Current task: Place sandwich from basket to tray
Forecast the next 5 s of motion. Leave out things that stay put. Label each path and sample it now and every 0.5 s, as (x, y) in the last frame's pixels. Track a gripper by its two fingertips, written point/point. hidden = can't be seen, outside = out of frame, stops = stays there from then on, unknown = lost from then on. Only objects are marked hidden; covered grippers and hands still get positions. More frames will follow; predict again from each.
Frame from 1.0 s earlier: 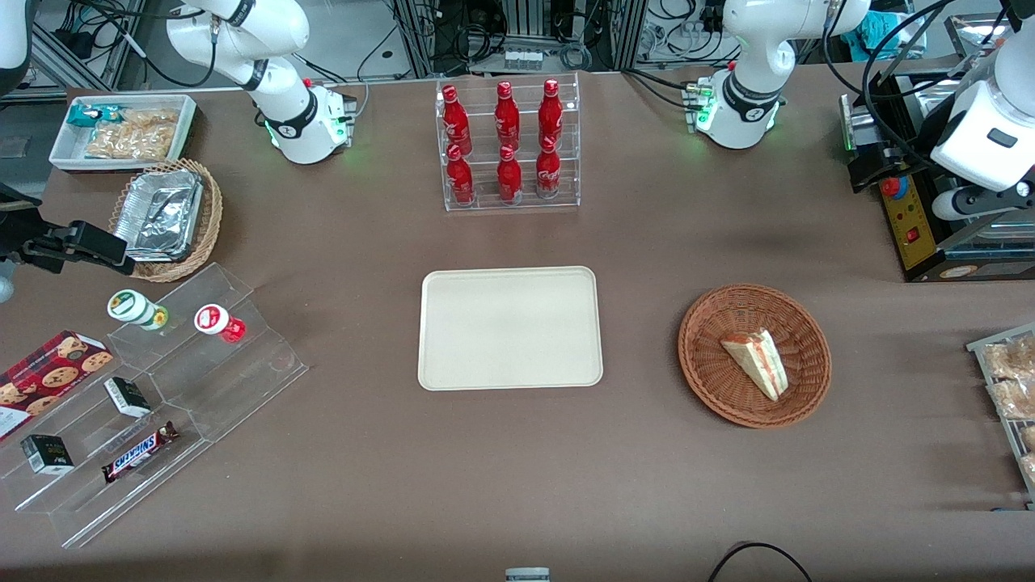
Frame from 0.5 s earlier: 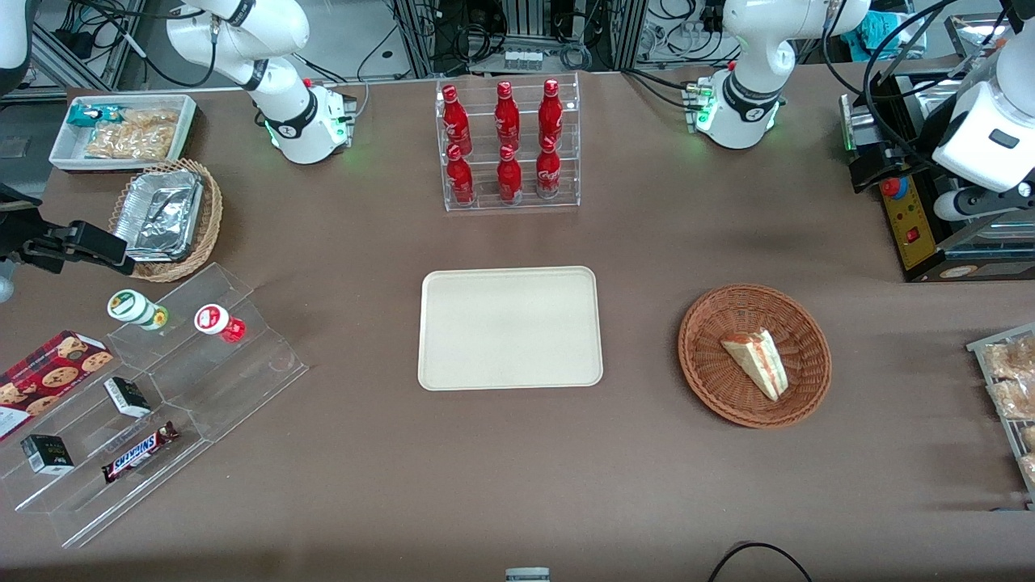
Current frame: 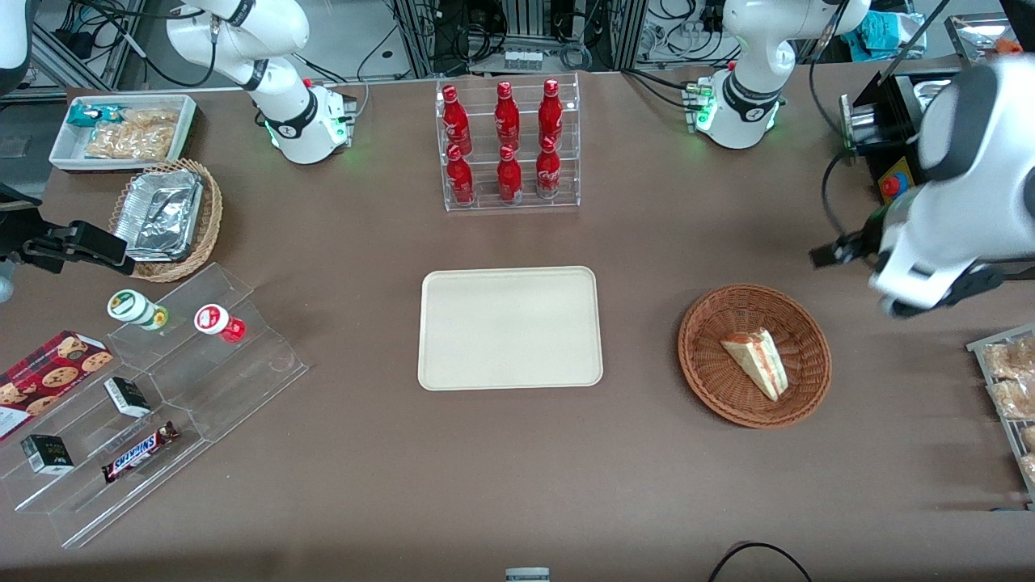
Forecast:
wrapped triangular sandwich: (757, 360) (757, 360) (757, 360) (757, 360) (758, 360) (741, 338) hidden (501, 317) (501, 317) hidden (501, 317)
gripper: (819, 256)/(876, 234) (771, 325)/(812, 297) (748, 360)/(783, 332) (737, 366)/(768, 341) (750, 356)/(763, 346) (664, 313)/(678, 306) (534, 308)/(548, 305) (500, 303)/(513, 304) (494, 305)/(514, 305) (503, 305)/(548, 302) (642, 315)/(694, 309)

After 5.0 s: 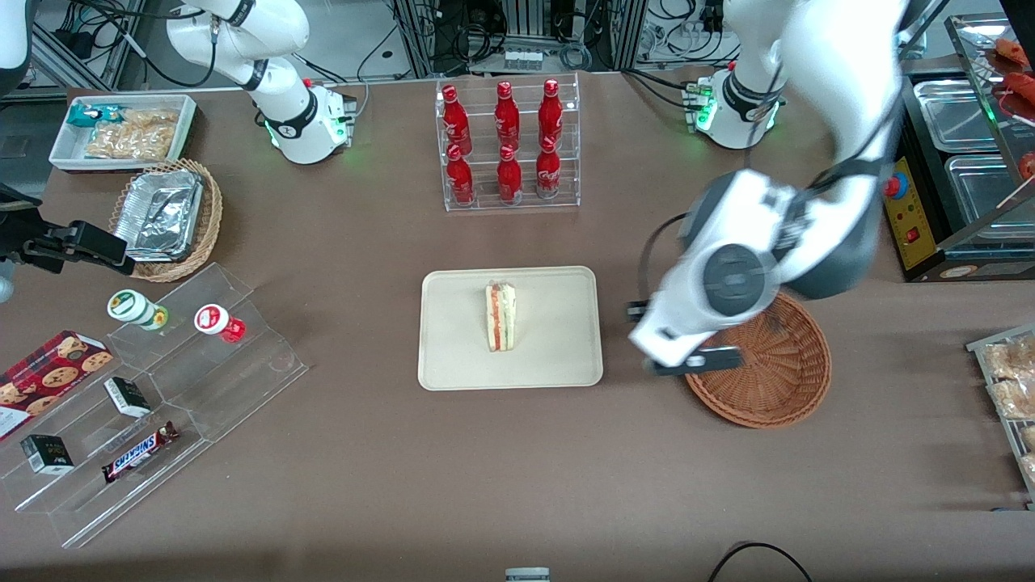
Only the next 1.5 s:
gripper: (642, 315)/(694, 309) (780, 267)/(840, 255) (819, 227)/(883, 213) (837, 196)/(904, 180)

